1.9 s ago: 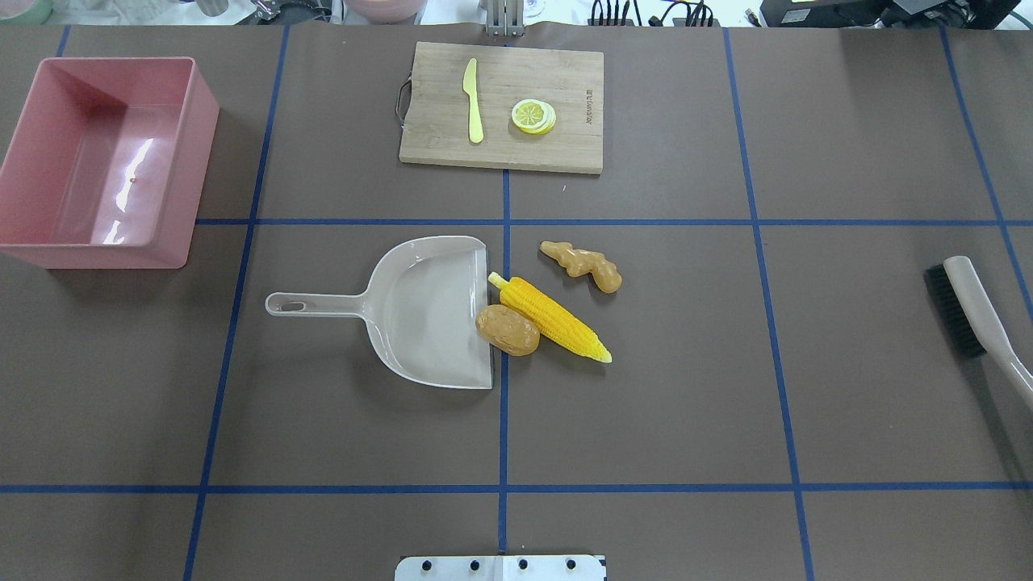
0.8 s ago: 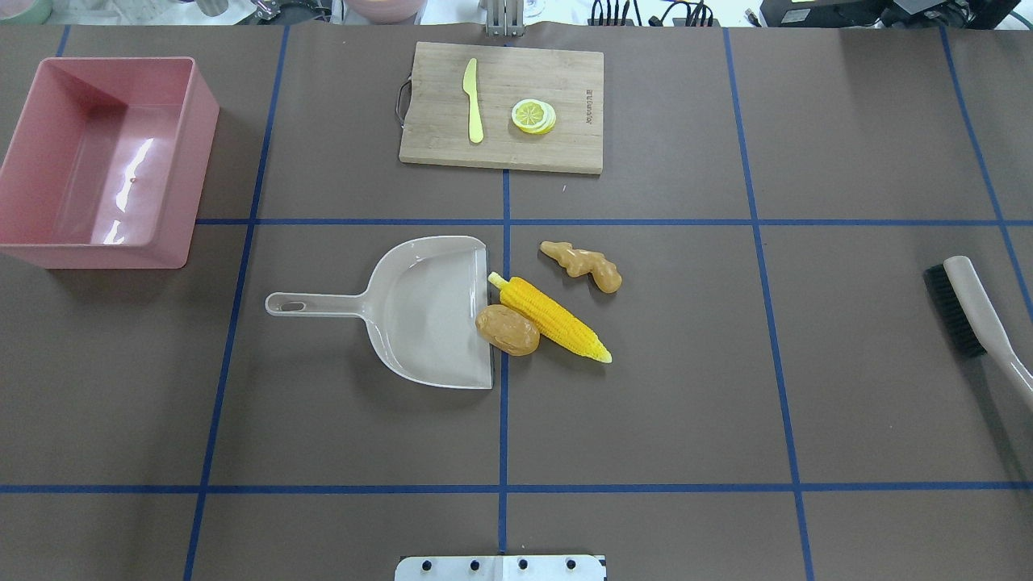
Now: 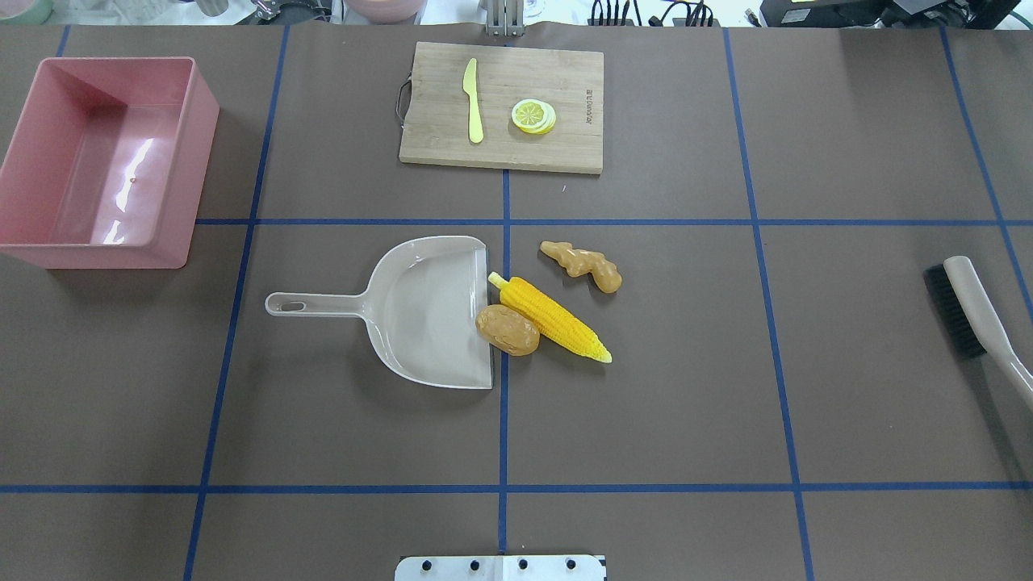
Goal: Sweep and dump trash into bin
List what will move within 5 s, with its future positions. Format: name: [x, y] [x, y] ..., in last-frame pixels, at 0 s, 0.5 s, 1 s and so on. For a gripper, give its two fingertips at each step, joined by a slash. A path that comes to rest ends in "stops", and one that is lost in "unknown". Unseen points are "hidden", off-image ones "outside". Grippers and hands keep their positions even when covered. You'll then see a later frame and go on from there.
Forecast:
robot's left gripper: outside outside outside outside outside [129, 140]/[151, 190] [287, 200]/[294, 263] [320, 228]/[324, 291] [317, 229]/[317, 294] [313, 241]/[310, 302] [328, 265]/[328, 321]
robot's right gripper: outside outside outside outside outside outside outside outside outside [1031, 419]/outside [1006, 427]/outside

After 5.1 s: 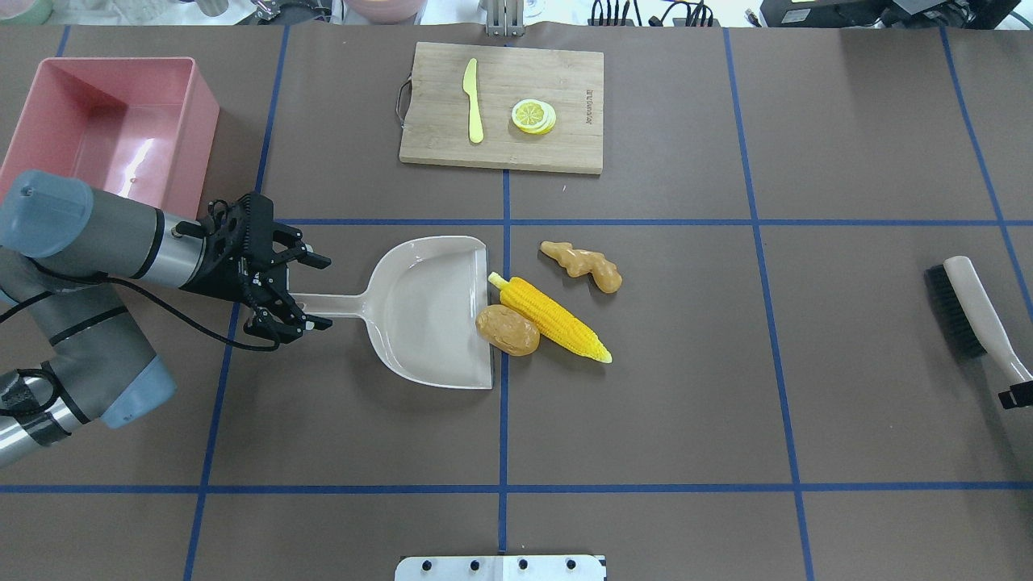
white brush with black bristles: [980, 323] [980, 323] [980, 322] [970, 318] [914, 314] [809, 319] [709, 332] [657, 350] [599, 357] [556, 364] [514, 360]
yellow corn cob: [550, 318] [550, 318] [550, 318] [550, 318] [550, 318] [550, 318] [550, 318] [550, 318] [544, 317] [522, 318] [482, 317]
brown potato: [507, 329] [507, 329] [507, 329] [507, 329] [507, 329] [507, 329] [507, 329] [507, 329] [507, 329] [492, 332] [452, 335]
ginger root: [583, 265] [583, 265] [583, 265] [583, 265] [583, 265] [583, 265] [583, 265] [583, 265] [561, 254] stops
robot's left gripper: [330, 267]/[329, 323] [344, 283]/[343, 341] [355, 280]/[357, 337] [361, 286]/[363, 342] [365, 289]/[367, 345] stops
robot's right gripper: [1004, 428]/outside [1005, 438]/outside [1018, 441]/outside [1009, 437]/[1026, 435] [955, 418]/[973, 416] [833, 414]/[851, 413] [720, 419]/[739, 419] [664, 437]/[684, 437] [595, 435]/[614, 435] [548, 444]/[568, 445] [506, 436]/[526, 436]

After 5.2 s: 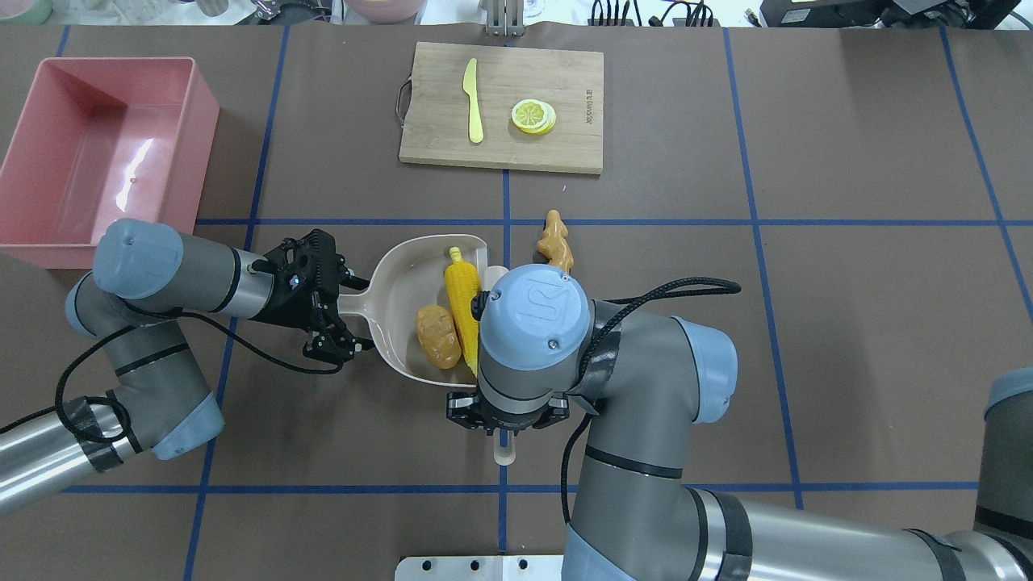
white brush with black bristles: [499, 358] [499, 324] [550, 274] [576, 273] [588, 275] [543, 298] [506, 317] [489, 323] [572, 284] [656, 246] [770, 231]
yellow corn cob: [467, 316] [449, 318] [452, 318] [451, 317] [450, 316] [450, 316] [445, 317] stops
brown potato: [437, 336] [423, 341] [423, 342] [423, 341] [423, 341] [423, 341] [420, 342] stops
ginger root: [554, 250] [554, 250] hidden hidden [547, 253] [510, 268] [477, 279] [449, 283] stops
robot's right gripper: [488, 432]/[508, 433] [477, 405]/[497, 407] [533, 360]/[554, 361] [612, 345]/[631, 344] [597, 344]/[615, 343] [548, 370]/[567, 369] [508, 389]/[527, 387] [472, 397]/[492, 396] [488, 367]/[508, 366] [664, 318]/[685, 317] [864, 321]/[884, 320]

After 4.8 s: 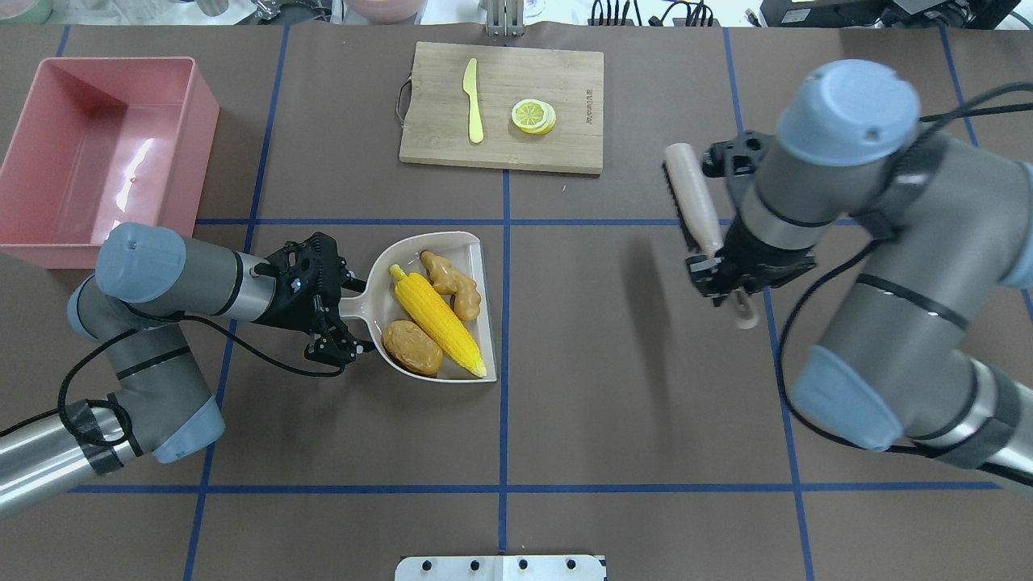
white dustpan: [415, 307] [419, 303] [422, 297] [414, 263] [365, 195] [274, 114] [176, 91] [140, 95] [138, 119] [144, 118] [165, 96]
white brush with black bristles: [702, 224] [855, 240] [964, 262] [983, 283] [986, 295] [984, 304] stops
yellow corn cob: [437, 320] [444, 316] [449, 310] [442, 275] [391, 199] [294, 100] [180, 65] [124, 59] hidden hidden [165, 137]
brown potato: [412, 347] [419, 345] [424, 340] [419, 307] [378, 231] [296, 132] [190, 87] hidden hidden [102, 106] [110, 109]
ginger root: [452, 284] [457, 280] [461, 273] [451, 238] [390, 164] [276, 71] [165, 50] hidden [71, 216] stops
robot's left gripper: [370, 293]/[374, 345] [377, 308]/[379, 331] [380, 308]/[381, 328] [368, 270]/[371, 290] [333, 213]/[343, 230] [251, 165]/[268, 175] [156, 135]/[175, 134] [139, 156]/[150, 140] [154, 163]/[153, 138] [162, 161]/[160, 135] [163, 155]/[170, 136]
robot's right gripper: [789, 314]/[810, 312] [934, 335]/[954, 334] [1000, 373]/[1019, 372] [1026, 402]/outside [1029, 412]/outside [1028, 418]/outside [1015, 418]/outside [1017, 387]/outside outside outside outside

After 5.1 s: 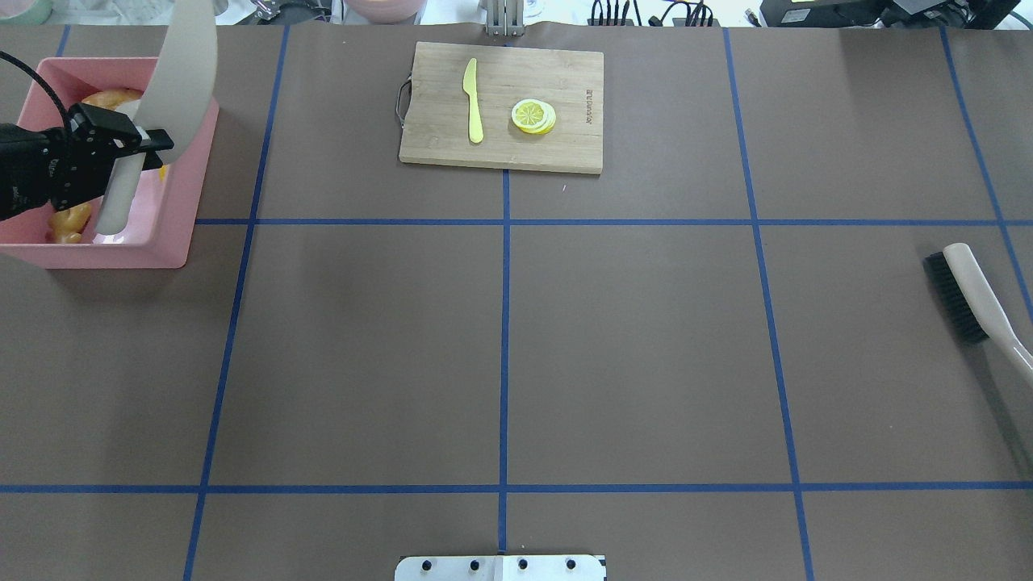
white dustpan: [168, 94] [181, 94] [218, 89] [265, 126] [326, 211] [362, 279] [390, 327] [396, 318] [401, 309] [408, 308] [413, 310]
robot's left gripper: [163, 155]/[172, 137] [171, 157]/[185, 151] [182, 146]/[201, 158] [203, 137]/[217, 160] [273, 225]/[278, 249] [332, 316]/[331, 338] [335, 309]/[331, 331] [334, 296]/[331, 317] [349, 294]/[346, 315] [361, 300]/[359, 320] [366, 302]/[363, 322]

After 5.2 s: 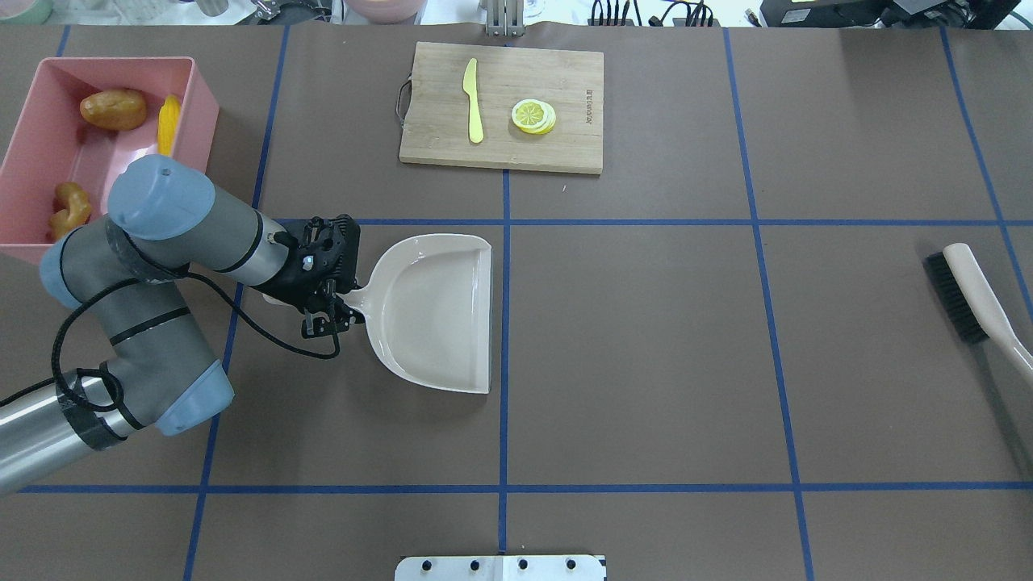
robot's left gripper: [366, 300]/[363, 321] [371, 300]/[368, 320] [372, 300]/[369, 321] [371, 290]/[366, 329] [343, 241]/[341, 303] [222, 150]/[252, 213] [103, 151]/[159, 196] outside outside outside outside

